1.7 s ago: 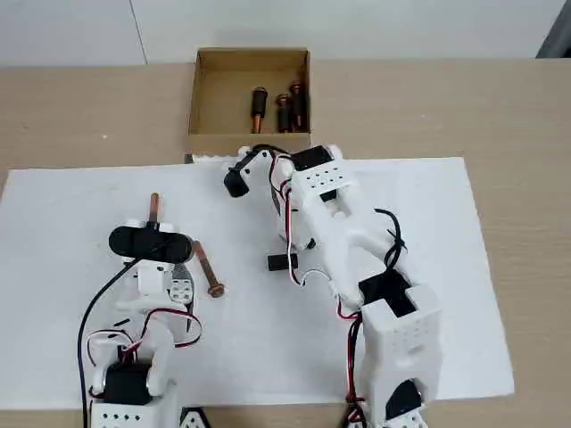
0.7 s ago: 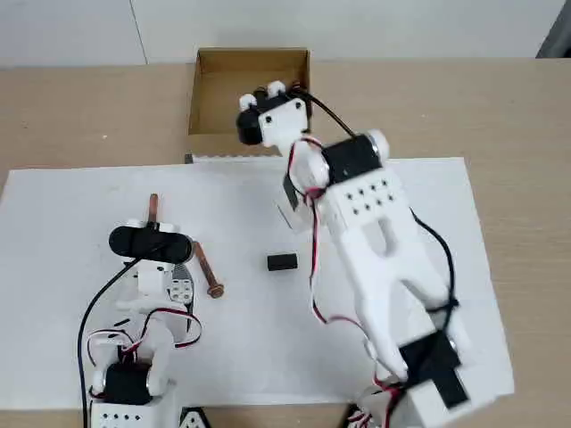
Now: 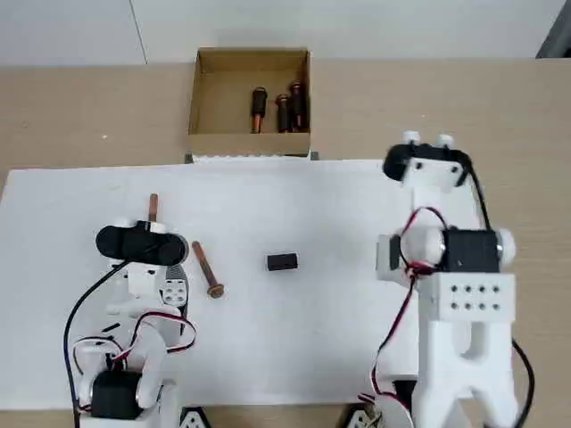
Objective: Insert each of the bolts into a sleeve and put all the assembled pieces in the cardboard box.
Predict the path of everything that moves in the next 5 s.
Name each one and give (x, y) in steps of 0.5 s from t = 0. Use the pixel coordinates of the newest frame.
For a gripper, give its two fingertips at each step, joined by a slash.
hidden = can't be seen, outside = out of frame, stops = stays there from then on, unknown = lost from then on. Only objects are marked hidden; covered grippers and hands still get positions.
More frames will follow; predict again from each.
copper-coloured bolt: (153, 222) (153, 222) (153, 222) (153, 222) (153, 222) (153, 219) (154, 211) (155, 203) (153, 204) (149, 212) (154, 219)
left gripper: (165, 238)/(172, 238) (143, 212)/(151, 212) (123, 190)/(133, 190) (122, 203)/(139, 201) (133, 222)/(151, 222) (142, 229)/(160, 231) (145, 221)/(162, 221) (149, 212)/(164, 211) (154, 213)/(164, 207) (160, 219)/(163, 206) (159, 215)/(170, 192)
right gripper: (406, 254)/(423, 254) (419, 263)/(436, 265) stops

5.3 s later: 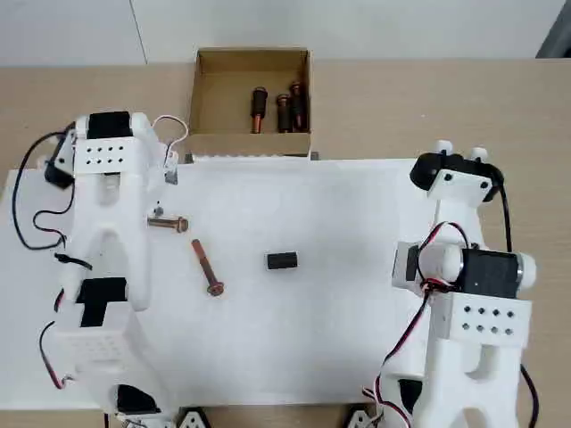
copper-coloured bolt: (158, 223) (158, 223) (158, 223) (158, 223) (158, 223) (158, 223) (158, 223) (157, 226) hidden hidden (217, 207)
left gripper: (158, 213)/(174, 183) (133, 216)/(164, 199) (120, 212)/(158, 220) (122, 203)/(149, 233) (137, 203)/(151, 238) (156, 208)/(166, 239) (163, 211)/(170, 240) (167, 216)/(170, 233) (172, 193)/(175, 205) (182, 174)/(190, 183) (199, 188)/(213, 193)
right gripper: (422, 265)/(439, 267) (422, 265)/(439, 267) (421, 265)/(438, 267) (420, 265)/(437, 267) (420, 264)/(437, 266) (420, 263)/(437, 265) (420, 263)/(437, 265) (420, 263)/(437, 265) (420, 263)/(437, 265) (419, 259)/(437, 260) (418, 248)/(438, 248)

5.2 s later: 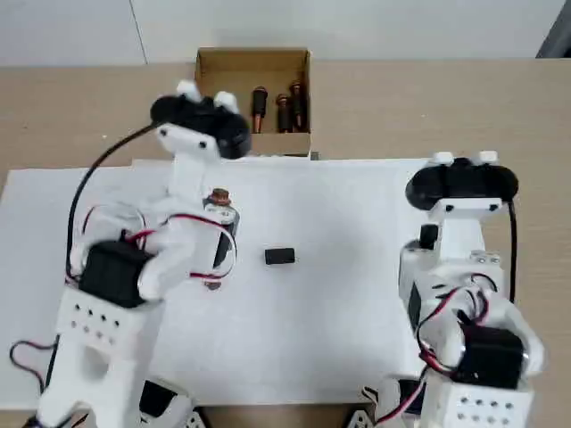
copper-coloured bolt: (217, 207) (219, 224) (216, 236) (216, 243) (221, 236) (230, 227) (237, 230) (244, 233) (251, 239) (258, 247) (265, 255)
black sleeve: (429, 238) (377, 227) (348, 225) (322, 231) (298, 247) (281, 252) (277, 255) (274, 258) stops
left gripper: (211, 202)/(227, 205) (211, 215)/(228, 217) (207, 229)/(225, 227) (206, 237)/(224, 234) (207, 228)/(226, 224) (209, 215)/(229, 210) (216, 218)/(237, 213) (224, 221)/(245, 216) (232, 228)/(252, 226) (241, 239)/(259, 240) (251, 249)/(265, 255)
right gripper: (418, 243)/(439, 243) (368, 231)/(387, 231) (337, 225)/(357, 223) (311, 233)/(330, 227) (288, 251)/(307, 243) (271, 255)/(290, 245) (268, 259)/(287, 248) (264, 263)/(283, 250) stops

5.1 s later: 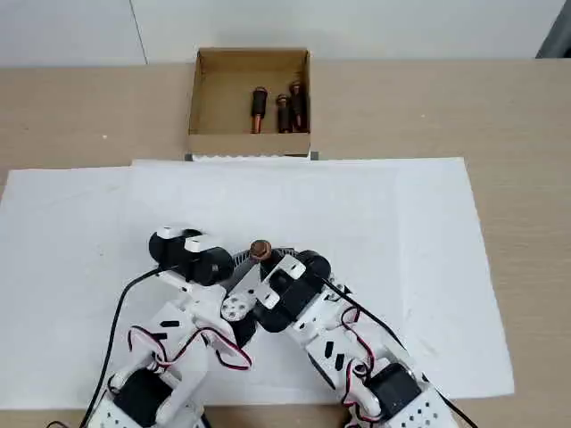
copper-coloured bolt: (267, 257) (267, 259) (278, 254) (303, 238) (328, 222) (319, 168) (300, 120) hidden (269, 93) stops
black sleeve: (271, 260) (270, 261) (279, 255) (304, 240) (329, 225) (319, 171) (290, 108) (274, 86) (271, 90) (270, 91) hidden
assembled bolt with black sleeve: (259, 110) (259, 110) (259, 110) (259, 110) (259, 110) (259, 110) (259, 110) (254, 110) (242, 111) (211, 121) (211, 121)
left gripper: (252, 251)/(267, 258) (249, 244)/(273, 262) (235, 239)/(262, 260) (206, 237)/(225, 249) (177, 234)/(188, 238) (166, 234)/(174, 234) stops
right gripper: (263, 267)/(280, 251) (263, 267)/(280, 252) (272, 261)/(289, 247) (295, 244)/(314, 234) (319, 228)/(338, 221) (310, 176)/(328, 170) (282, 115)/(299, 110) (268, 93)/(284, 87) (265, 96)/(282, 89) (266, 105)/(285, 97) (279, 133)/(298, 124)

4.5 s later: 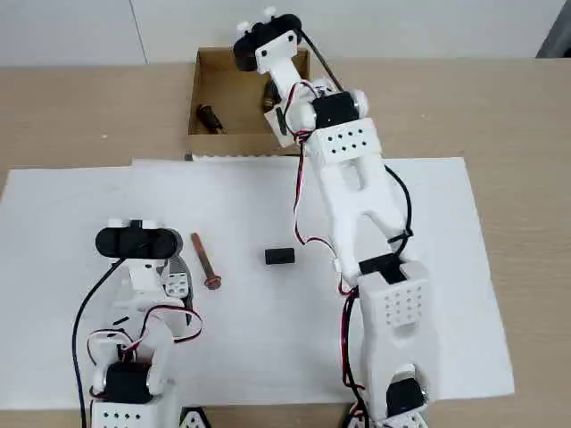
black sleeve: (279, 256) (279, 256) (279, 256) (279, 256) (279, 256) hidden hidden hidden hidden hidden (426, 251)
left gripper: (167, 235)/(175, 235) (167, 235)/(175, 235) (167, 235)/(175, 235) (167, 235)/(175, 235) (153, 233)/(161, 232) (149, 233)/(157, 232) (149, 233)/(157, 232) (149, 233)/(157, 232) (148, 232)/(156, 231) (145, 225)/(154, 225) (148, 217)/(158, 218)
right gripper: (266, 105)/(285, 97) (279, 133)/(298, 124) (284, 195)/(300, 178) (280, 251)/(288, 226) (278, 263)/(283, 240) (278, 264)/(281, 245) (278, 261)/(281, 244) (278, 252)/(282, 235) (312, 216)/(323, 204) (386, 211)/(403, 207) (417, 253)/(435, 253)

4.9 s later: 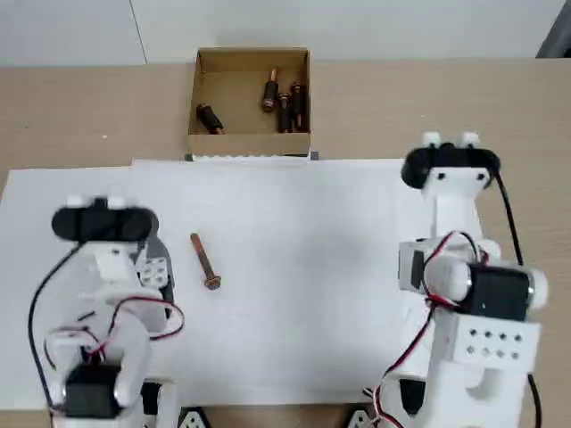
copper-coloured bolt: (205, 262) (205, 262) (205, 262) (205, 262) (205, 262) (205, 262) (205, 262) (204, 253) (201, 238) (194, 227) (180, 222)
black sleeve: (424, 250) (434, 256) (436, 253) (434, 245) stops
left gripper: (143, 214)/(153, 214) (170, 231)/(179, 233) (182, 244)/(190, 246) (189, 251)/(198, 254) (199, 256)/(213, 256) (199, 263)/(216, 262) (195, 270)/(215, 268) (194, 265)/(215, 262) (196, 252)/(214, 248) (193, 241)/(208, 235) (183, 234)/(194, 224)
right gripper: (415, 251)/(433, 251) (425, 257)/(443, 260) (426, 255)/(445, 258) (424, 246)/(444, 249) stops

